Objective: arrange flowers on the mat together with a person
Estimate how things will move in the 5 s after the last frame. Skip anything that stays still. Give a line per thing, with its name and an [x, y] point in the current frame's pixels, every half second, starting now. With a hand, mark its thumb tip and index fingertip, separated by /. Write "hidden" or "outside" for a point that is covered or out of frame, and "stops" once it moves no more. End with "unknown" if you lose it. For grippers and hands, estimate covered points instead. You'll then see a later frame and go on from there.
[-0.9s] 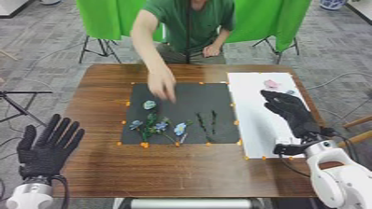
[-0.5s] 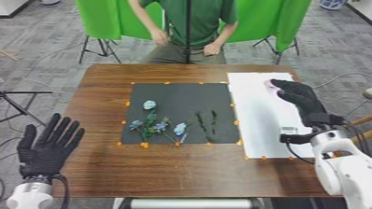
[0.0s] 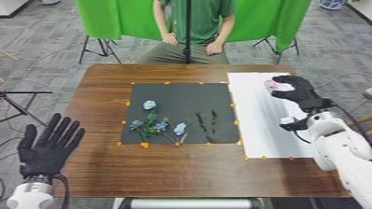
small pale blue flower: hidden hidden hidden hidden [231, 99] [216, 108] [204, 114] [207, 114] [210, 114] stops
right black-gloved robot hand: [272, 93]/[273, 78] [278, 95]/[280, 82] [284, 102]/[280, 94] [274, 104]/[269, 100] [234, 101]/[228, 96] [219, 109]/[212, 105] [208, 116]/[199, 112] [211, 115]/[201, 110] [219, 106]/[212, 95] [248, 83]/[241, 72] [272, 91]/[268, 77]
human hand on the left: [176, 39]/[176, 45] [176, 39]/[177, 45] [176, 39]/[176, 45] [176, 39]/[176, 45] [176, 39]/[176, 45] [176, 39]/[176, 45] [176, 39]/[176, 45] [176, 39]/[176, 45] [176, 39]/[176, 45] [183, 42]/[183, 48] [221, 58]/[218, 64]

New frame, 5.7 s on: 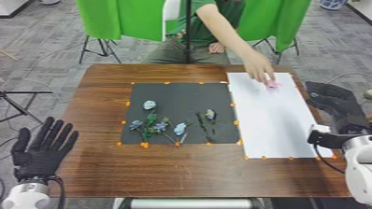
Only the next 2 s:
pink flower: [271, 84] [250, 102] [228, 119] [225, 120] [225, 121]
right black-gloved robot hand: [307, 101]/[307, 84] [291, 102]/[294, 90] [274, 103]/[280, 95] [251, 89]/[255, 80] [260, 88]/[266, 80]
human hand on the left: [273, 80]/[267, 85] [252, 97]/[247, 102] [230, 114]/[227, 120] [225, 87]/[222, 92] [214, 17]/[214, 22]

